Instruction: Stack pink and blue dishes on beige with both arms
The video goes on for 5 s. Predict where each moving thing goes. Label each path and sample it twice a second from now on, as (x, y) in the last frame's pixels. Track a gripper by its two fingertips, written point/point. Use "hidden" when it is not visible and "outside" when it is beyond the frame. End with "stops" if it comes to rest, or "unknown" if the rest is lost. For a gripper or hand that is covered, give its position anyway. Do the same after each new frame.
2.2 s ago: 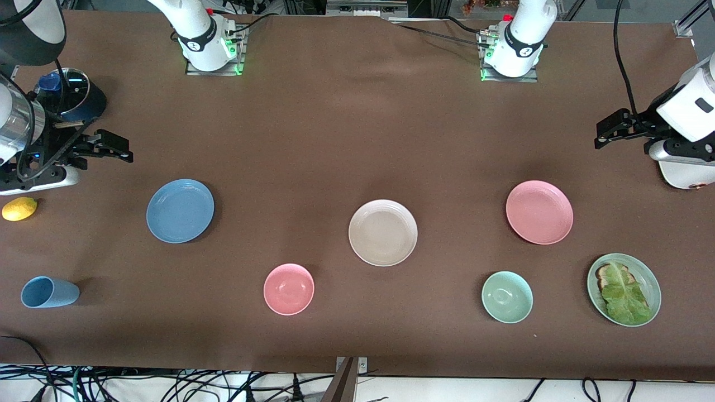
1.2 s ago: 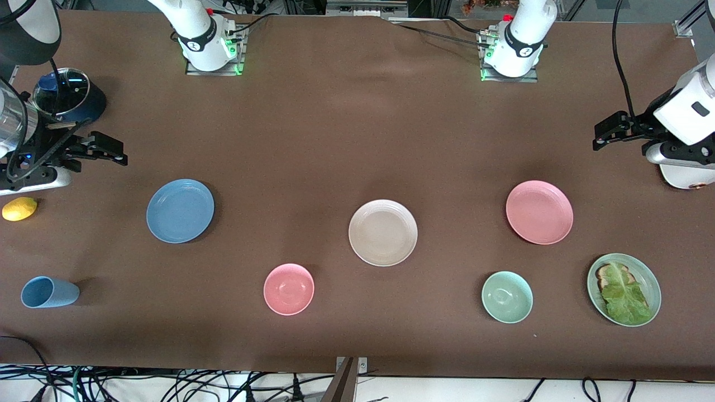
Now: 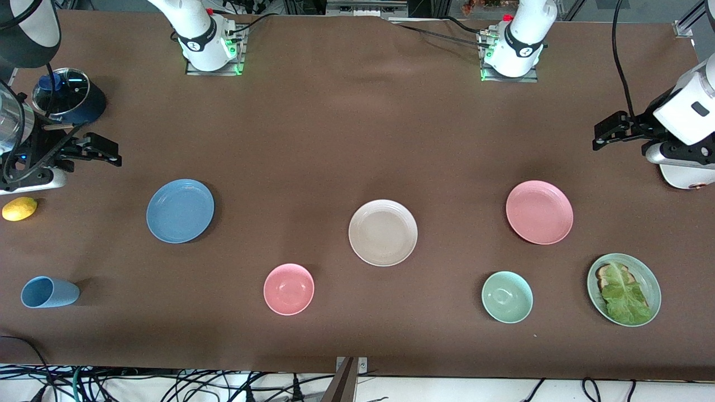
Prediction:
robot's left gripper: (596, 146)/(641, 151) (596, 146)/(641, 151) (596, 146)/(641, 151) (595, 146)/(641, 151) (595, 146)/(640, 151) (596, 146)/(641, 151) (607, 150)/(652, 153) (604, 154)/(647, 157) (589, 168)/(629, 170) (581, 191)/(617, 191) (582, 206)/(615, 205)
robot's right gripper: (77, 168)/(120, 163) (78, 169)/(121, 163) (78, 169)/(121, 163) (78, 169)/(121, 163) (78, 169)/(121, 163) (80, 168)/(123, 163) (83, 168)/(126, 163) (92, 167)/(135, 163) stops

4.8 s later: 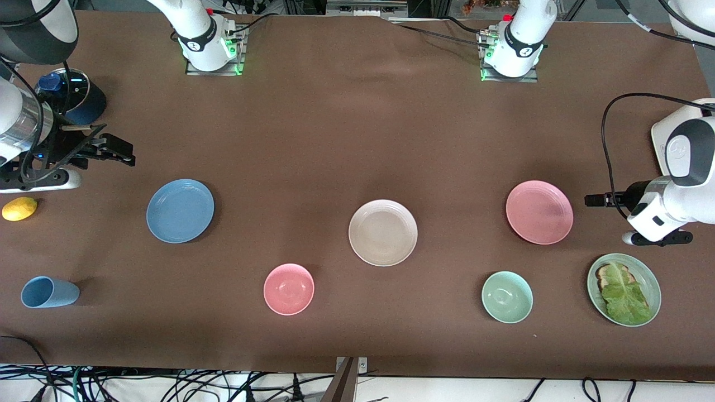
pink plate: (540, 212) (540, 212) (540, 212) (540, 212) (540, 213) (540, 214) (530, 213) (487, 215) (435, 219) (401, 225) (389, 229)
robot's left gripper: (588, 200)/(622, 199) (572, 216)/(603, 214) (562, 217)/(591, 216) (563, 214)/(583, 213) (569, 213)/(572, 213) (575, 211)/(576, 211) (570, 209)/(571, 210) (523, 208)/(525, 208) (468, 209)/(470, 208) (433, 215)/(435, 215) (418, 216)/(420, 216)
robot's right gripper: (90, 166)/(133, 163) (91, 166)/(133, 163) (91, 165)/(133, 162) (88, 166)/(131, 163) (78, 166)/(121, 164) (71, 168)/(114, 165) (70, 177)/(111, 169) (81, 192)/(120, 183) (87, 195)/(123, 189) (115, 212)/(147, 207) (124, 212)/(154, 208)

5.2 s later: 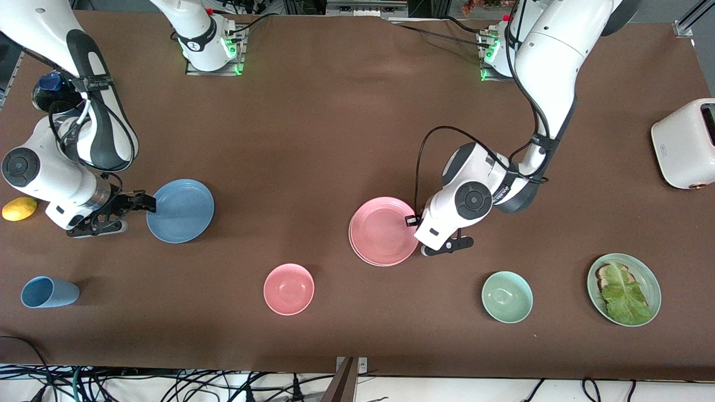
robot's left gripper: (417, 221)/(424, 219) (422, 227)/(449, 220) (464, 231)/(495, 226) (518, 225)/(550, 223) (549, 212)/(583, 209) (578, 193)/(618, 190) (585, 176)/(628, 173) (595, 152)/(640, 148) (601, 148)/(646, 146) (608, 147)/(654, 144) (607, 146)/(653, 143)

